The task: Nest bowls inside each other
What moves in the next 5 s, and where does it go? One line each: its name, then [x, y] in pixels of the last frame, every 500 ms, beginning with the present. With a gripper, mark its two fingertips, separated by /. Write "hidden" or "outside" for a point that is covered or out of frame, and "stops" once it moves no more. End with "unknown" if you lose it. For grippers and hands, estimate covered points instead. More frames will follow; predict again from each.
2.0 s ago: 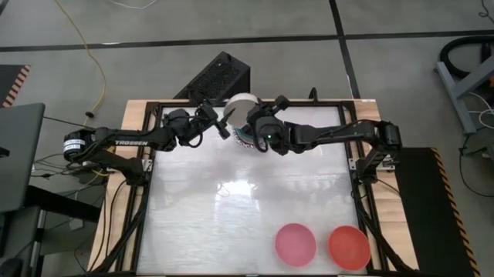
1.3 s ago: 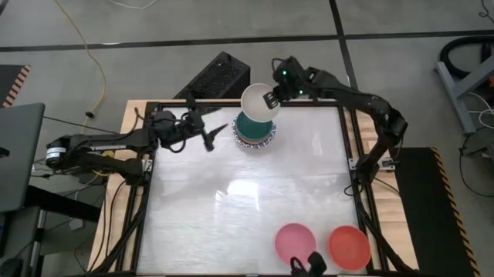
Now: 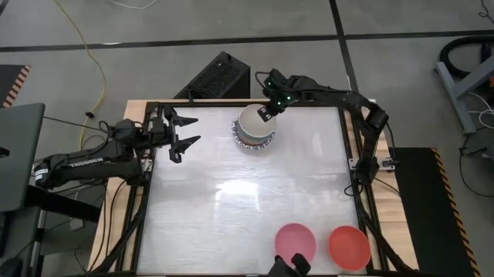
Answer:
robot's left gripper: [197, 120]/[199, 135] [197, 120]/[199, 135] [198, 123]/[201, 138] [197, 128]/[199, 143] stops
robot's right gripper: [266, 114]/[266, 114] [259, 116]/[263, 112] [274, 121]/[280, 115] [306, 161]/[312, 154] [332, 197]/[341, 192] [343, 221]/[349, 213] [346, 224]/[350, 214] [342, 228]/[345, 218] stops

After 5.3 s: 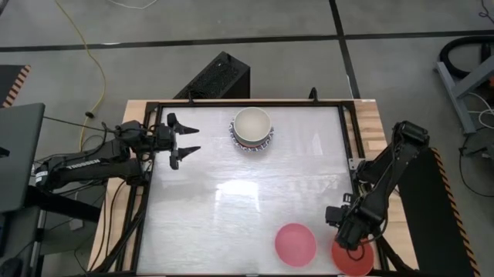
red bowl: [353, 255] [352, 255] [350, 254] [339, 245] [316, 221] [287, 187] [264, 149] [253, 125] [254, 120] [253, 122] [252, 124]
pink bowl: [296, 245] [296, 245] [296, 245] [293, 244] [285, 242] [279, 240] stops
robot's right gripper: [345, 232]/[346, 221] [345, 236]/[345, 225] [345, 238]/[344, 227] [341, 226]/[341, 225] [324, 205]/[325, 205] [298, 176]/[298, 175] [277, 141]/[277, 141] [265, 116]/[266, 116] [267, 112]/[267, 112] [264, 115]/[266, 113] [262, 115]/[266, 111]

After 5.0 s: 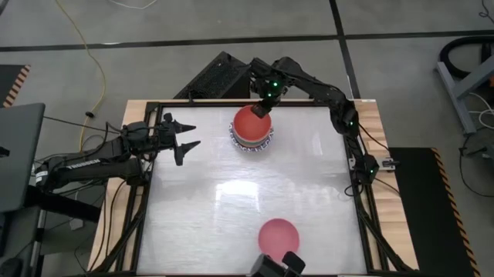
robot's right gripper: [262, 115]/[266, 111] [266, 103]/[269, 98] [262, 108]/[264, 105] [261, 108]/[264, 105] [260, 108]/[263, 106] [275, 131]/[277, 128] [278, 188]/[279, 183] [272, 217]/[274, 211] [280, 219]/[282, 207] [278, 222]/[280, 210] [275, 229]/[277, 217]

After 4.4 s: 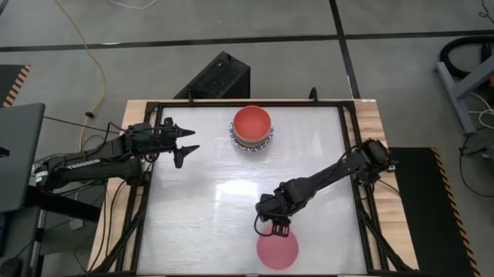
pink bowl: [277, 248] [277, 248] [280, 242] [276, 215] [254, 120] [252, 117] [252, 121] stops
robot's left gripper: [195, 133]/[199, 145] [195, 133]/[199, 145] [195, 133]/[199, 145] [195, 133]/[199, 145] [195, 133]/[199, 145] [195, 133]/[199, 145] [195, 133]/[199, 145] [196, 131]/[200, 142] [191, 117]/[197, 129] [198, 132]/[195, 145] [203, 125]/[200, 137]
robot's right gripper: [279, 222]/[281, 210] [274, 228]/[275, 216] [280, 228]/[281, 220] [278, 199]/[278, 198] [263, 112]/[264, 111] [263, 109]/[263, 109] [264, 113]/[267, 110] [265, 99]/[269, 94] [305, 131]/[304, 121] [295, 154]/[294, 145] [307, 158]/[306, 150]

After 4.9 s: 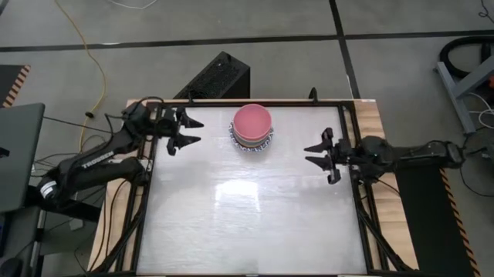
robot's left gripper: [203, 125]/[200, 137] [204, 122]/[201, 133] [190, 133]/[185, 144] [186, 135]/[184, 145] [193, 144]/[194, 154] [193, 148]/[195, 158] [193, 148]/[195, 159] stops
robot's right gripper: [303, 159]/[302, 150] [325, 149]/[324, 141] [320, 152]/[320, 144] [320, 153]/[319, 145] [317, 154]/[317, 147] [308, 156]/[309, 148] [308, 155]/[309, 148] [307, 162]/[308, 154] stops

